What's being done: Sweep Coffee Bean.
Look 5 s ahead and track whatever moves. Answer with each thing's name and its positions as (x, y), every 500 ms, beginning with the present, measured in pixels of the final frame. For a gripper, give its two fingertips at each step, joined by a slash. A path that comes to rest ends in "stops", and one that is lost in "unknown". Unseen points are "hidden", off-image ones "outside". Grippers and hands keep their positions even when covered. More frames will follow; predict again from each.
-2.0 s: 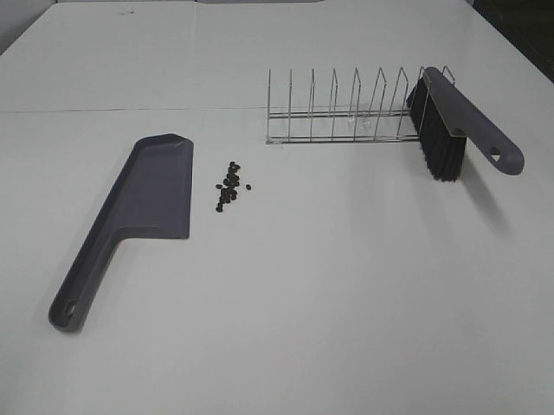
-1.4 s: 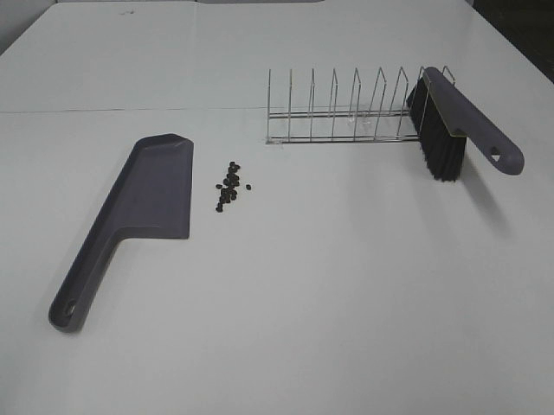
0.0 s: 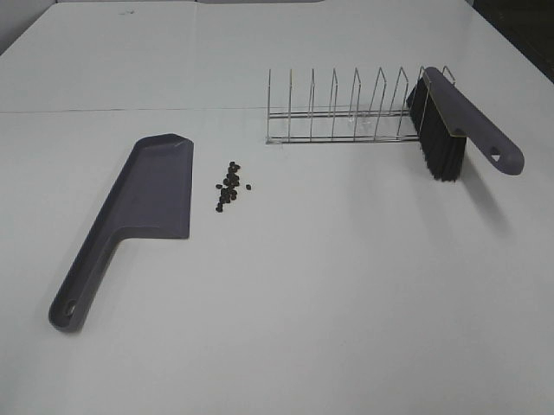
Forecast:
left gripper: outside outside outside outside outside outside outside (0, 183)/(31, 180) (17, 201)/(55, 198) (37, 223)/(85, 221) (58, 245)/(115, 244)

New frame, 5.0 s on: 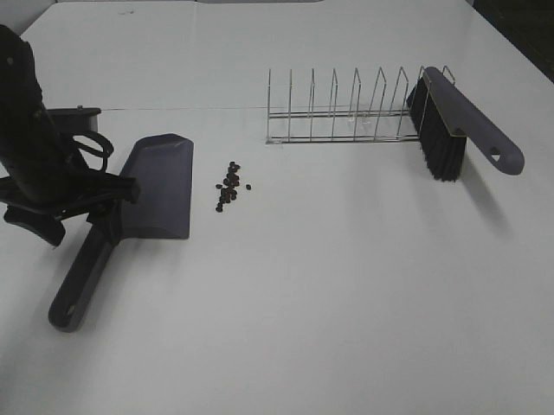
grey dustpan: (132, 215) (132, 214) (131, 207) (128, 186) (125, 177) stops
grey brush with black bristles: (457, 126) (457, 126) (457, 126) (457, 126) (457, 126) (457, 126) (457, 126) (457, 126) (462, 119) (474, 100) (486, 81)
left gripper: (58, 245)/(115, 244) (74, 253)/(111, 254) (82, 251)/(108, 254) (79, 233)/(105, 236) (75, 225)/(103, 228) stops
right gripper: outside outside outside outside outside outside outside (452, 61)/(501, 59) (438, 87)/(476, 84) (450, 80)/(481, 77) (462, 72)/(486, 69)

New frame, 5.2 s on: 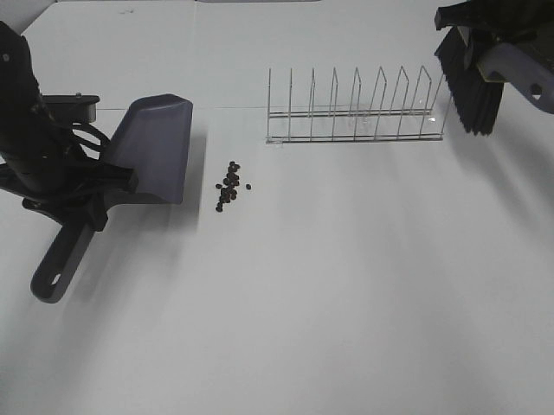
grey dustpan: (124, 181) (117, 190) (126, 213) (139, 230) stops
grey brush with black bristles: (491, 73) (493, 68) (446, 122) (382, 172) (308, 196) (245, 186) (236, 142) (310, 118) (390, 94) (465, 102) (487, 137)
dark coffee beans: (230, 186) (230, 186) (230, 186) (230, 186) hidden hidden (162, 200) stops
left gripper: (73, 227)/(100, 231) (64, 234)/(92, 238) (74, 256)/(101, 260) (87, 273)/(114, 277) stops
right gripper: (467, 69)/(488, 66) (469, 64)/(493, 59) (417, 116)/(441, 110) (348, 166)/(371, 160) (269, 193)/(293, 186) (205, 185)/(229, 177) (201, 141)/(226, 134) (277, 116)/(301, 109) (358, 90)/(381, 84) (433, 100)/(456, 94) (459, 137)/(482, 132)

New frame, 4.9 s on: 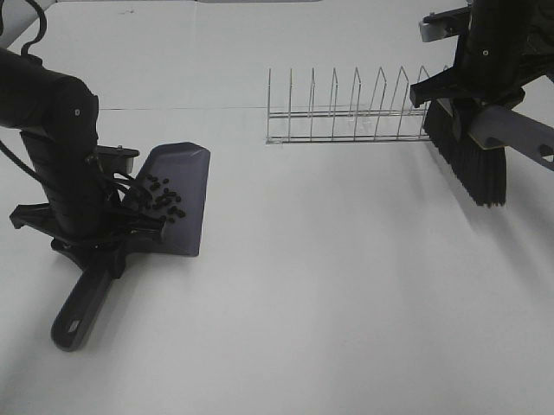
grey dustpan: (143, 230) (143, 230) (143, 230) (143, 230) (143, 230) (143, 230) (156, 221) (175, 208) (180, 213) stops
grey brush with black bristles: (486, 138) (491, 135) (481, 139) (472, 124) (466, 115) (456, 122) (451, 126) stops
dark coffee beans: (162, 200) (162, 200) (162, 200) (162, 200) (162, 200) (162, 200) (172, 193) (188, 184) (193, 190) stops
left gripper: (89, 274)/(117, 278) (89, 274)/(117, 278) (89, 274)/(117, 278) (89, 274)/(117, 278) (89, 274)/(117, 278) (89, 274)/(117, 278) (104, 266)/(132, 269) (126, 253)/(154, 256) (125, 248)/(173, 247) (47, 168)/(100, 166) outside
right gripper: (458, 139)/(480, 133) (463, 134)/(486, 129) (454, 136)/(476, 132) (447, 118)/(470, 114) (443, 109)/(465, 105) (437, 106)/(471, 104) (433, 101)/(476, 98) (431, 92)/(479, 89) (433, 78)/(484, 75) (471, 91)/(527, 87) outside

